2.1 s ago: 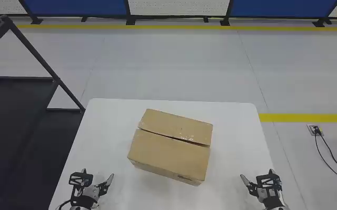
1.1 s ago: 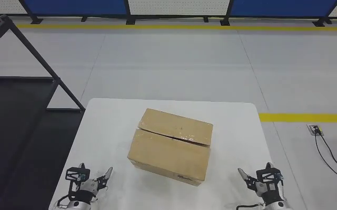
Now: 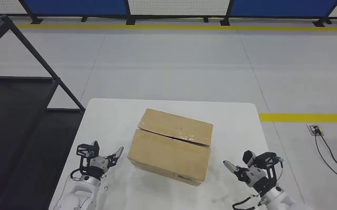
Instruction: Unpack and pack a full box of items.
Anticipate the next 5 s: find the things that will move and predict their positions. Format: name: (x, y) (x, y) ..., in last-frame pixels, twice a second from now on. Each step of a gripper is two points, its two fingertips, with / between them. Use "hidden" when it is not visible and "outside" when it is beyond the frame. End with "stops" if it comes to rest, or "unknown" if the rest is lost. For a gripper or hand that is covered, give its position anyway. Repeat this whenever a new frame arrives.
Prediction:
brown cardboard box: (171, 147) (171, 147) (172, 147) (174, 148) (177, 150) stops
robot's left gripper: (94, 142)/(124, 148) (97, 143)/(127, 149) (100, 139)/(129, 146) (110, 139)/(138, 150) (112, 145)/(141, 158) (113, 148)/(142, 161) (93, 145)/(124, 153) (98, 145)/(129, 154) (103, 142)/(133, 154) (125, 161)/(144, 193) (124, 159)/(145, 188)
robot's right gripper: (222, 164)/(246, 153) (224, 166)/(246, 154) (227, 165)/(241, 154) (233, 169)/(236, 156) (232, 167)/(235, 155) (226, 163)/(226, 152) (226, 161)/(218, 151) (239, 187)/(217, 167) outside/(213, 190) outside/(215, 188) (231, 202)/(217, 177)

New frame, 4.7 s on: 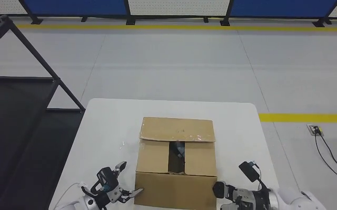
robot's left gripper: (124, 160)/(143, 190) (123, 158)/(145, 186) (123, 158)/(145, 186) (123, 158)/(145, 186) (123, 158)/(145, 186) (123, 158)/(145, 186) (123, 158)/(145, 186) (123, 158)/(145, 186) (123, 158)/(145, 186) (117, 155)/(140, 183) (97, 151)/(124, 173)
robot's right gripper: outside/(214, 188) (240, 172)/(221, 165) (232, 160)/(214, 162) (209, 134)/(203, 146) (210, 109)/(203, 121) (210, 108)/(203, 120) (198, 93)/(202, 107) (195, 93)/(202, 109) (195, 89)/(202, 106) (186, 103)/(187, 117) (172, 122)/(181, 134)

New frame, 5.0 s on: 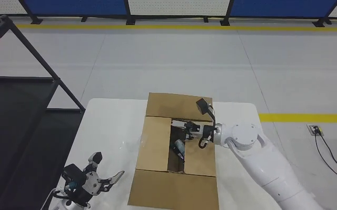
robot's left gripper: (97, 151)/(124, 173) (99, 151)/(126, 170) (101, 152)/(128, 172) (100, 149)/(129, 168) (97, 143)/(125, 157) (83, 149)/(112, 156) (90, 152)/(117, 157) (83, 150)/(111, 155) (60, 132)/(97, 145) (129, 117)/(158, 142) (148, 119)/(175, 147)
robot's right gripper: (172, 122)/(181, 134) (160, 123)/(170, 137) (151, 111)/(156, 127) (131, 111)/(138, 127) (124, 117)/(131, 134) (135, 111)/(138, 126) (152, 108)/(151, 123) (159, 112)/(158, 125) (191, 113)/(182, 123) (242, 130)/(222, 133) (249, 136)/(229, 140)

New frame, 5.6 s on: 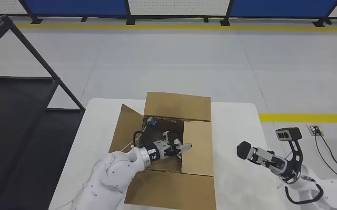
robot's left gripper: (171, 134)/(192, 146) (183, 148)/(200, 150) (191, 146)/(208, 155) (212, 143)/(231, 155) (229, 147)/(251, 157) (229, 147)/(250, 156) (204, 124)/(221, 139) (137, 128)/(146, 145) (120, 131)/(122, 153) (107, 129)/(109, 144) (83, 136)/(79, 149)
robot's right gripper: (259, 151)/(238, 147) (265, 159)/(244, 152) (267, 168)/(244, 155) (282, 187)/(252, 166) (292, 190)/(259, 169) (263, 186)/(244, 173) (250, 169)/(242, 162) (243, 161)/(239, 159) (236, 158)/(235, 159) (210, 157)/(216, 149) (168, 155)/(189, 143)

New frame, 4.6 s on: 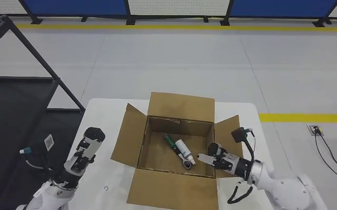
small white bottle: (185, 152) (185, 152) (185, 152) (185, 152) (185, 152) (185, 152) (189, 150) (206, 145) (223, 140) (238, 138) (250, 147)
robot's left gripper: (98, 129)/(97, 142) (83, 136)/(79, 149) (83, 135)/(78, 146) (73, 132)/(65, 140) (74, 131)/(66, 139) (74, 131)/(63, 139) (73, 132)/(63, 140) (78, 132)/(69, 141) (90, 131)/(85, 141) (93, 130)/(89, 139) (96, 127)/(94, 137)
robot's right gripper: (197, 158)/(209, 148) (169, 155)/(189, 143) (166, 157)/(188, 143) (165, 142)/(190, 131) (167, 152)/(191, 141) (177, 152)/(189, 146) (178, 152)/(189, 147) (176, 150)/(182, 147) (187, 142)/(194, 138) (238, 134)/(246, 133) (255, 143)/(262, 144)

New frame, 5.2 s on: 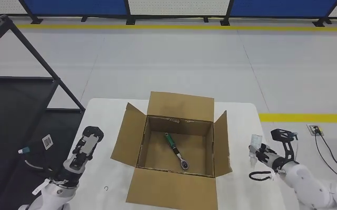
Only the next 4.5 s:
small white bottle: (255, 150) (252, 154) stops
robot's left gripper: (96, 128)/(94, 137) (102, 128)/(101, 139) (101, 129)/(100, 139) (100, 129)/(99, 139) (85, 124)/(81, 133) (59, 125)/(50, 131) (55, 127)/(42, 134) (52, 128)/(38, 136) (49, 129)/(32, 137) (45, 129)/(28, 137)
robot's right gripper: (250, 147)/(257, 148) (247, 153)/(254, 154) (246, 154)/(257, 156) (246, 151)/(259, 153) (242, 131)/(262, 129) (188, 146)/(212, 126) (164, 154)/(178, 140) (165, 153)/(179, 142) (170, 155)/(182, 147) (171, 154)/(179, 149)

